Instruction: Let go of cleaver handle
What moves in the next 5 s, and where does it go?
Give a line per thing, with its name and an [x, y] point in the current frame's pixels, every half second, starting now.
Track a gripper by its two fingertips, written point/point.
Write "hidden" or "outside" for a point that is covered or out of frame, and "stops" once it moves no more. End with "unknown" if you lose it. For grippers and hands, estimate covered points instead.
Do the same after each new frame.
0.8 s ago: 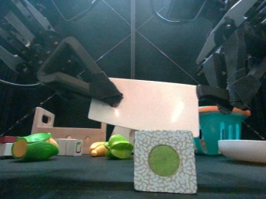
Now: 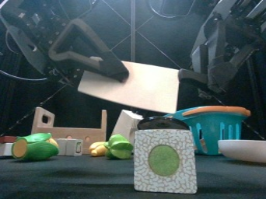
toy cleaver with black handle: [141, 85] [146, 53] [145, 49] [152, 74] [154, 66] [152, 63] [142, 47] [142, 51] [141, 54] [141, 56] [140, 53]
left gripper: [126, 77]/[111, 71] [111, 34]/[109, 49] [102, 37]/[100, 50] [82, 34]/[82, 48] [84, 39]/[83, 53] [88, 43]/[91, 54] [103, 45]/[107, 54] [113, 48]/[114, 56] [120, 51]/[118, 56] [120, 52]/[119, 53] [119, 49]/[118, 50]
right gripper: [218, 91]/[205, 96] [222, 56]/[209, 65] [201, 41]/[197, 50] [182, 61]/[185, 64] [180, 51]/[184, 55] [179, 50]/[182, 54] [178, 41]/[180, 46] [179, 45]/[178, 50] [180, 50]/[177, 54] [183, 52]/[179, 58] [192, 40]/[184, 53]

